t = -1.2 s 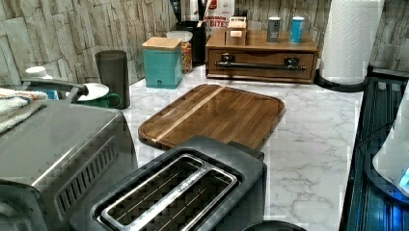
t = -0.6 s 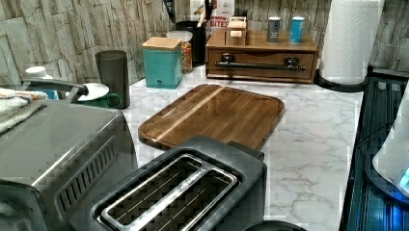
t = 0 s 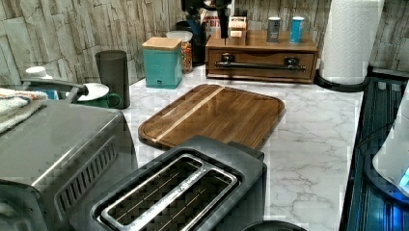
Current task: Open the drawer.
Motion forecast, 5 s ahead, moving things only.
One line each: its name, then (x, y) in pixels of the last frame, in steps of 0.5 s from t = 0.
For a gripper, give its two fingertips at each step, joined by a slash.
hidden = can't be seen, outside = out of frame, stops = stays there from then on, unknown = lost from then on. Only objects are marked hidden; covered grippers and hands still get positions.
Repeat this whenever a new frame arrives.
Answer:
robot gripper: (198, 45)/(225, 42) (224, 59)/(238, 51) (242, 56)/(249, 48) (249, 54)/(253, 47) (263, 68)/(262, 57) (263, 70)/(261, 60) (262, 73)/(260, 62) (262, 76)/(259, 65) (261, 80)/(260, 70) (261, 85)/(262, 75) (262, 87)/(264, 77)

